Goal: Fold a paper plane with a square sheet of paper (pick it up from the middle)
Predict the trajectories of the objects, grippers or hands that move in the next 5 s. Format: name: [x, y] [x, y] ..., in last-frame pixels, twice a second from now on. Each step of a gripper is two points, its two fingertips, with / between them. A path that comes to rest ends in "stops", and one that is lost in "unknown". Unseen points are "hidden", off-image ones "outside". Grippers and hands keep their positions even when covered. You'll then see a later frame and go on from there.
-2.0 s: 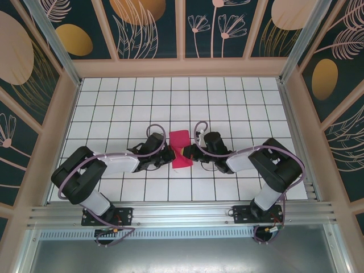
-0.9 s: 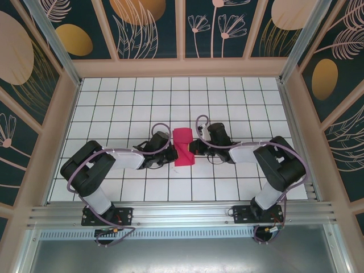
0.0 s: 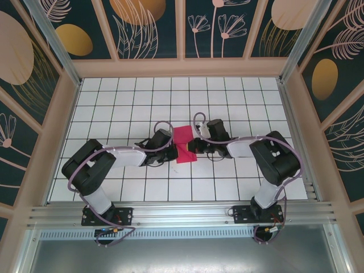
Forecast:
robot's left gripper: [176, 154]/[176, 154] [177, 149]/[178, 149] [179, 156]/[179, 156] [181, 158]/[181, 158] [181, 157]/[182, 157] [181, 157]/[182, 157] [182, 158]/[182, 157] [182, 157]/[182, 157] [183, 156]/[183, 156] [184, 154]/[185, 154] [185, 153]/[185, 153]
robot's right gripper: [187, 147]/[187, 147] [191, 149]/[192, 149] [188, 151]/[188, 151] [186, 153]/[189, 154] [183, 153]/[188, 153] [184, 157]/[189, 156] [183, 159]/[191, 155] [184, 160]/[191, 155] [186, 166]/[192, 158] [185, 165]/[192, 157] [187, 158]/[190, 154]

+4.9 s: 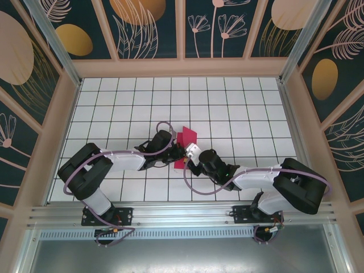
robot's left gripper: [185, 153]/[185, 153] [182, 152]/[183, 152] [182, 154]/[182, 154] [177, 149]/[177, 148] [174, 153]/[174, 153] [176, 157]/[176, 156] [178, 161]/[179, 161] [180, 159]/[181, 159] stops
robot's right gripper: [186, 159]/[190, 154] [188, 155]/[188, 155] [191, 154]/[191, 154] [186, 154]/[186, 154] [182, 155]/[182, 155] [182, 155]/[183, 155] [183, 155]/[184, 155] [187, 153]/[188, 153] [189, 152]/[189, 152] [193, 152]/[193, 152] [192, 151]/[192, 151]

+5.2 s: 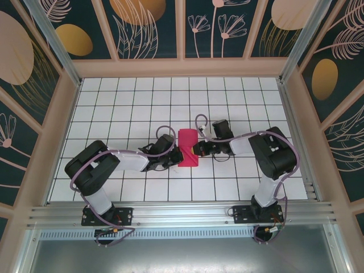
robot's left gripper: [181, 158]/[182, 158] [181, 158]/[182, 158] [181, 158]/[182, 158] [181, 158]/[182, 158] [185, 147]/[185, 147] [189, 147]/[189, 146] [189, 150]/[189, 149] [185, 142]/[186, 142] [184, 147]/[185, 146] [182, 146]/[184, 146] [182, 143]/[184, 142]

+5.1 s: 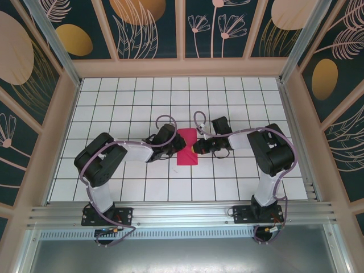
robot's right gripper: [192, 150]/[192, 150] [192, 150]/[192, 150] [192, 150]/[192, 150] [191, 150]/[192, 150] [194, 142]/[198, 141] [191, 153]/[191, 153] [190, 159]/[191, 159] [191, 159]/[192, 159] [193, 159]/[194, 159] [196, 158]/[197, 158] [198, 158]/[198, 158]

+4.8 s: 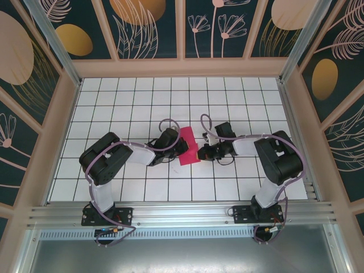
robot's left gripper: [186, 146]/[186, 146] [186, 146]/[186, 146] [186, 146]/[186, 146] [186, 146]/[186, 146] [186, 147]/[187, 146] [194, 150]/[195, 150] [194, 152]/[195, 152] [188, 150]/[190, 150] [182, 147]/[184, 146] [176, 143]/[179, 142] [178, 137]/[179, 136]

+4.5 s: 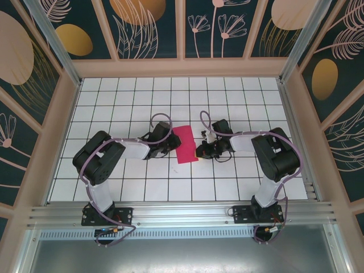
red folded paper: [185, 144] [185, 144] [185, 144] [185, 144] [185, 144] [185, 144] [185, 144] [185, 144] [186, 143] [190, 138] hidden
robot's left gripper: [176, 143]/[178, 141] [178, 137]/[180, 136] [184, 147]/[185, 147] [184, 147]/[185, 147] [184, 147]/[185, 147] [184, 147]/[185, 147] [182, 142]/[185, 142] [181, 147]/[183, 147] [182, 146]/[183, 146] [181, 145]/[184, 145] [162, 131]/[167, 129]
robot's right gripper: [196, 156]/[196, 156] [196, 156]/[196, 156] [195, 156]/[196, 156] [189, 153]/[189, 153] [194, 157]/[195, 157] [201, 159]/[203, 159] [194, 141]/[199, 142] [190, 143]/[195, 144] [189, 143]/[193, 144] [192, 146]/[193, 146] [219, 130]/[220, 130]

